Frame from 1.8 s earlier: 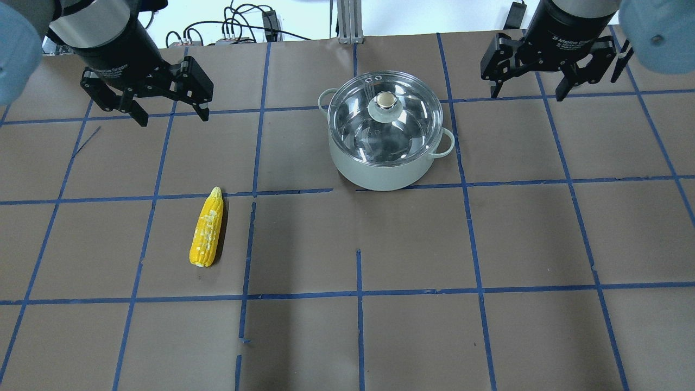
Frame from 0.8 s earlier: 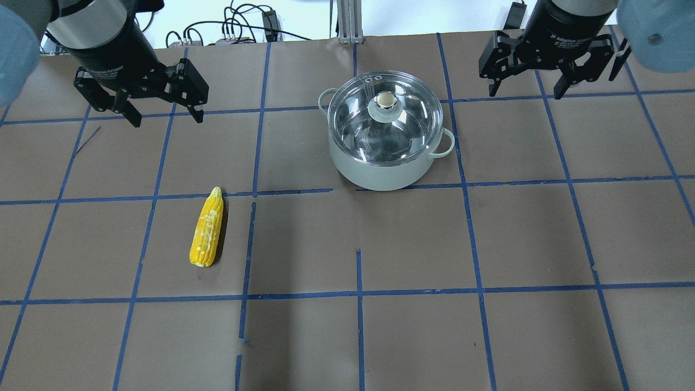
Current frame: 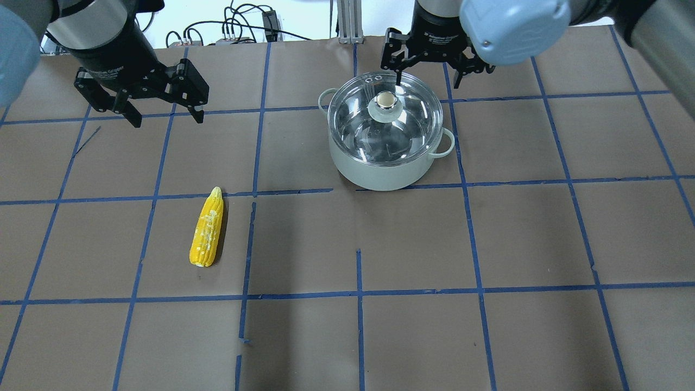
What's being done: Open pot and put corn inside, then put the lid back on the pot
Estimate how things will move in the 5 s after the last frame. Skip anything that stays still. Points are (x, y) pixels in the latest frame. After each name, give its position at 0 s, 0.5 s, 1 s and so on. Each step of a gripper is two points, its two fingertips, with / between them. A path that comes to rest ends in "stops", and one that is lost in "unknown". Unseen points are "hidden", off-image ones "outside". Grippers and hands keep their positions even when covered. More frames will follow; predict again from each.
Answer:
glass pot lid: (386, 118) (386, 118) (386, 118) (386, 118) (386, 118) (386, 116) (392, 112) (404, 107) (462, 102) (510, 103) (514, 122)
robot's left gripper: (142, 122)/(199, 118) (142, 122)/(200, 118) (142, 123)/(199, 120) (142, 124)/(200, 120) (142, 124)/(199, 120) (142, 124)/(199, 121) (142, 124)/(199, 120) (142, 133)/(199, 130) (140, 178)/(191, 176) (159, 215)/(202, 212) (179, 233)/(218, 234)
robot's right gripper: (402, 82)/(455, 85) (373, 83)/(419, 86) (366, 92)/(409, 94) (367, 97)/(407, 98) (372, 101)/(401, 102) (376, 99)/(399, 100) (378, 97)/(401, 98) (389, 82)/(415, 83) (451, 59)/(481, 60) (499, 76)/(531, 77) (502, 94)/(534, 95)

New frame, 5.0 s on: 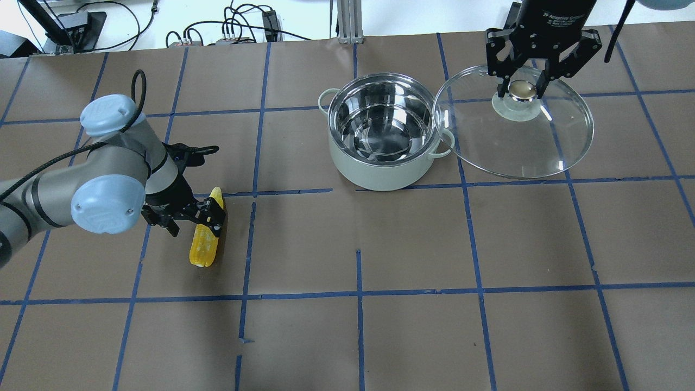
glass pot lid: (514, 122) (513, 121) (513, 119) (514, 116) (514, 117) (515, 116) (520, 115) (528, 115) (530, 114) (517, 112) (454, 104)
yellow corn cob: (206, 228) (206, 228) (204, 210) (202, 190) (236, 146) (296, 119) (349, 113) (372, 116) (374, 124) (374, 134) (374, 134)
robot's left gripper: (178, 232)/(217, 232) (189, 239)/(224, 241) (198, 235)/(215, 236) (197, 202)/(208, 203) (226, 160)/(238, 159) (293, 121)/(305, 119) (349, 110)/(361, 107) (365, 116)/(376, 113) (359, 123)/(387, 116) (329, 103)/(372, 95) (232, 92)/(279, 88)
robot's right gripper: (502, 94)/(534, 95) (502, 94)/(534, 95) (502, 93)/(534, 94) (503, 90)/(535, 91) (503, 90)/(535, 91) (503, 89)/(535, 90) (506, 89)/(538, 90) (518, 88)/(551, 90) (520, 88)/(552, 89) (515, 87)/(547, 88) (442, 78)/(472, 78)

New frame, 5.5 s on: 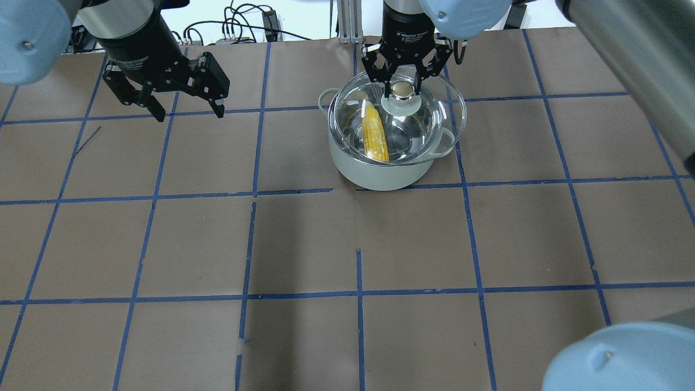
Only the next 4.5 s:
glass pot lid: (401, 114) (391, 118) (387, 117) stops
robot's left gripper: (165, 117)/(220, 113) (160, 123)/(217, 121) (146, 119)/(204, 117) (139, 120)/(197, 117) stops
robot's right gripper: (389, 94)/(415, 92) (379, 100)/(404, 98) (376, 100)/(400, 98) (375, 100)/(398, 98) (376, 101)/(399, 99) (374, 97)/(399, 95) (372, 92)/(401, 89) (403, 60)/(447, 59) (473, 62)/(527, 61) (491, 92)/(547, 91)

